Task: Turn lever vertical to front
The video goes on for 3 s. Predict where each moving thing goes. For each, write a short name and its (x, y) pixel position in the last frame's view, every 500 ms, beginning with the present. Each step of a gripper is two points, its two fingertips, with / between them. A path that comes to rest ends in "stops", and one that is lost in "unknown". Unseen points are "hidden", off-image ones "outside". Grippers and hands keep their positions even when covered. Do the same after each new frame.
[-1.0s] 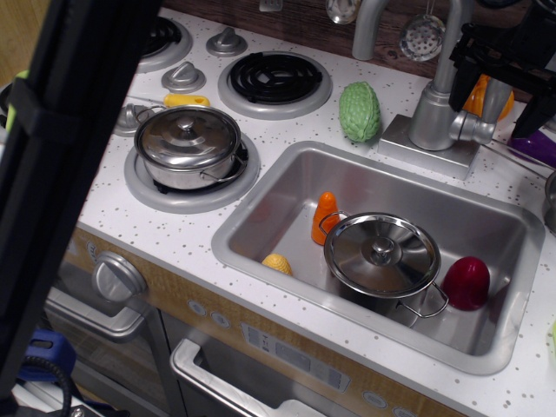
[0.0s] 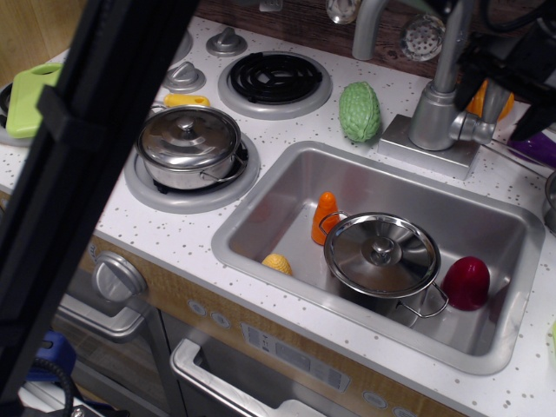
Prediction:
grey faucet lever: (492, 109) (493, 108) (493, 107) (494, 106) (489, 120) (481, 137) (477, 148)
black robot gripper: (458, 108)/(513, 140) (466, 100)/(515, 127) (475, 92)/(516, 113) (484, 84)/(518, 100) (477, 105)/(509, 118) (465, 134)/(499, 145) (459, 151)/(493, 161)

